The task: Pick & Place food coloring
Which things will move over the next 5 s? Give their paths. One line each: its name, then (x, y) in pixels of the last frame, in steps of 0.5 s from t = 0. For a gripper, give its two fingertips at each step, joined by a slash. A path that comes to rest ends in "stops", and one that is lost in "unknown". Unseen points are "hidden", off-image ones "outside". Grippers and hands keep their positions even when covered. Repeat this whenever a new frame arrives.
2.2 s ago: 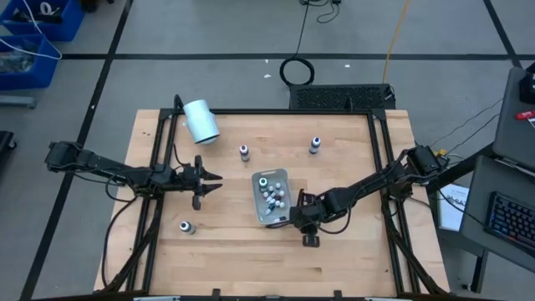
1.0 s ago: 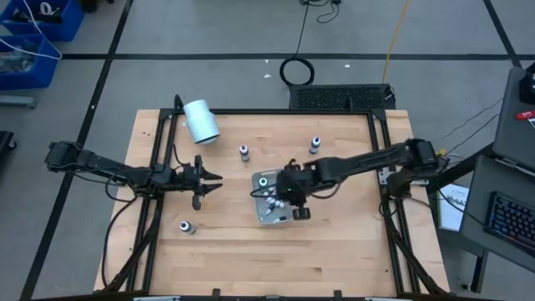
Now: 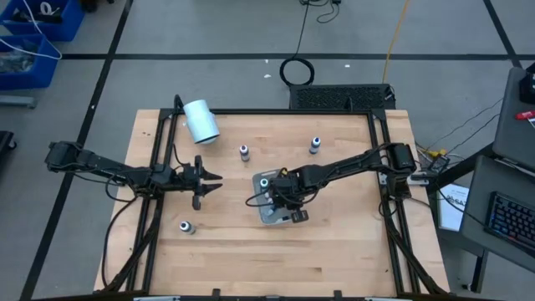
blue food coloring bottle: (314, 145) (314, 145) hidden hidden hidden hidden (293, 155) (283, 166) (276, 176) hidden hidden
robot's right gripper: (287, 204)/(287, 202) (288, 207)/(287, 199) (299, 163)/(300, 154) (314, 137)/(317, 130) (313, 144)/(316, 137) (313, 143)/(316, 136) (307, 145)/(308, 140) (285, 163)/(285, 157) (279, 177)/(278, 171) stops

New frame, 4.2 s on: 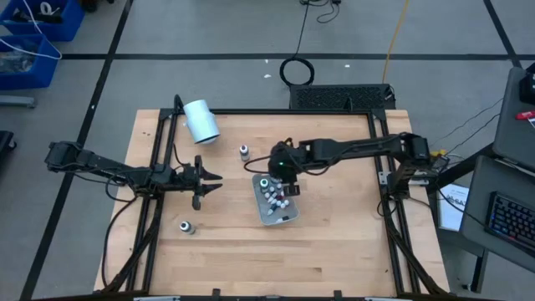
robot's left gripper: (224, 178)/(224, 185) (224, 178)/(224, 185) (224, 178)/(224, 185) (224, 178)/(224, 185) (224, 178)/(224, 184) (223, 176)/(223, 181) (226, 194)/(224, 200) (197, 210)/(199, 216) (188, 228)/(192, 232) (207, 237)/(210, 242) (204, 215)/(208, 221)
robot's right gripper: (276, 176)/(276, 170) (277, 177)/(276, 171) (279, 179)/(278, 173) (276, 180)/(276, 173) (277, 178)/(277, 164) (299, 175)/(300, 163) (318, 169)/(319, 157) (328, 169)/(330, 157) stops

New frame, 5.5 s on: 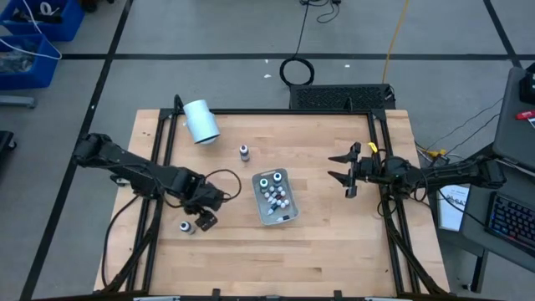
robot's left gripper: (196, 211)/(206, 222) (178, 219)/(187, 229) (180, 222)/(189, 232) (181, 221)/(190, 231) (183, 223)/(189, 230) (191, 221)/(195, 227) (230, 191)/(233, 198) (244, 171)/(246, 178) (250, 179)/(252, 186) (258, 194)/(258, 201) (259, 191)/(259, 197)

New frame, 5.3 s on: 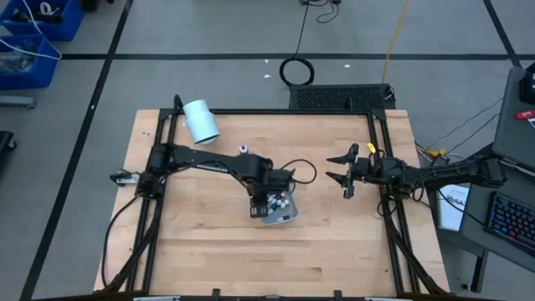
robot's left gripper: (259, 194)/(259, 201) (259, 195)/(260, 201) (261, 198)/(261, 204) (259, 193)/(262, 209) (253, 151)/(259, 168) (238, 133)/(245, 143) (235, 146)/(241, 157) (239, 148)/(244, 158) stops

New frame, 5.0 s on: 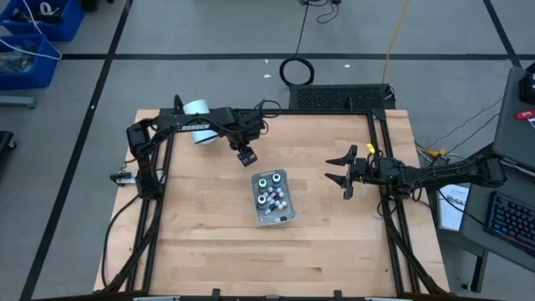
robot's left gripper: (240, 147)/(246, 156) (241, 147)/(246, 156) (243, 147)/(248, 155) (241, 147)/(246, 155) (239, 142)/(242, 147) (259, 175)/(259, 183) (268, 211)/(268, 218) (264, 207)/(264, 214) (263, 211)/(263, 218) (263, 211)/(263, 217) (263, 209)/(264, 224)

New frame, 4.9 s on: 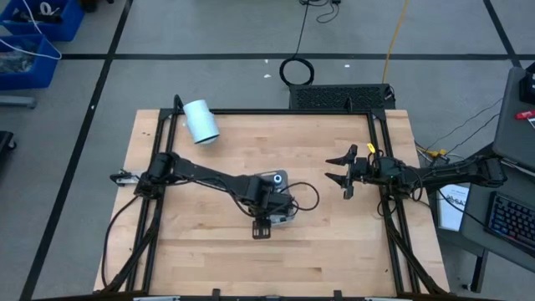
robot's left gripper: (264, 210)/(264, 222) (274, 206)/(272, 227) (251, 177)/(252, 200) (209, 160)/(211, 179) (204, 162)/(205, 181) stops

